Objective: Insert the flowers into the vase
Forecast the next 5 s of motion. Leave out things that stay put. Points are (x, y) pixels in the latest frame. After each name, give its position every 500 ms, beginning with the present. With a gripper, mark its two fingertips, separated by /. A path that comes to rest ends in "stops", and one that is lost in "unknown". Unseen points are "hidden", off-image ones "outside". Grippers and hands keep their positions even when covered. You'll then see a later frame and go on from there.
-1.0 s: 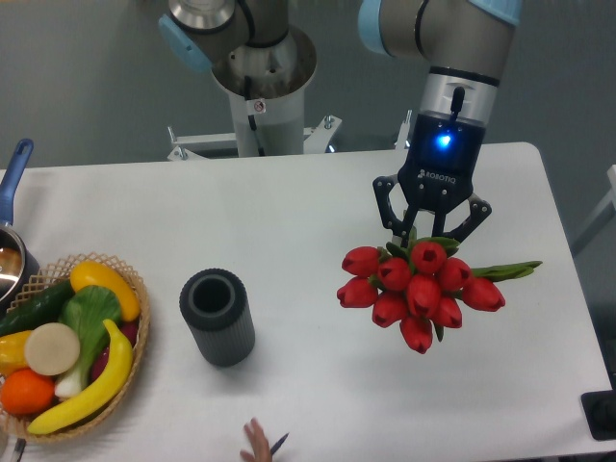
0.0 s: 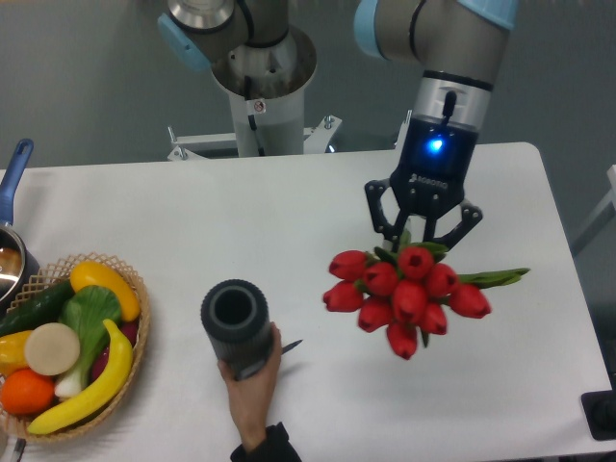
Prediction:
red tulip bouquet: (408, 293) (320, 272) (232, 252) (170, 248) (157, 259) (181, 271) (207, 289) (218, 298) (231, 298) (235, 297) (240, 295)
gripper: (419, 278)/(393, 271) (340, 292)/(315, 280) (246, 298)/(226, 278) (195, 292)/(180, 271) (183, 302)/(169, 280) (200, 305)/(186, 284) (221, 315)/(206, 294) (225, 324)/(211, 303) (234, 325)/(219, 303) (240, 326)/(223, 301) (259, 332)/(225, 286)

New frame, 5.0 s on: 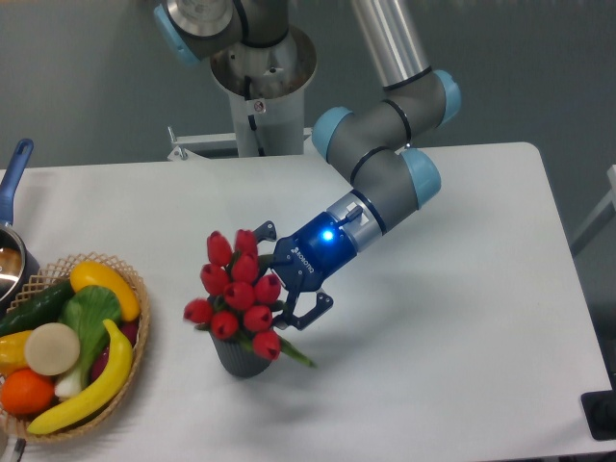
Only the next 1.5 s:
red tulip bouquet: (240, 295) (243, 295) (229, 298) (225, 301)
gripper: (259, 332)/(225, 286) (269, 330)/(230, 279) (299, 316)/(257, 274) (376, 288)/(326, 259)

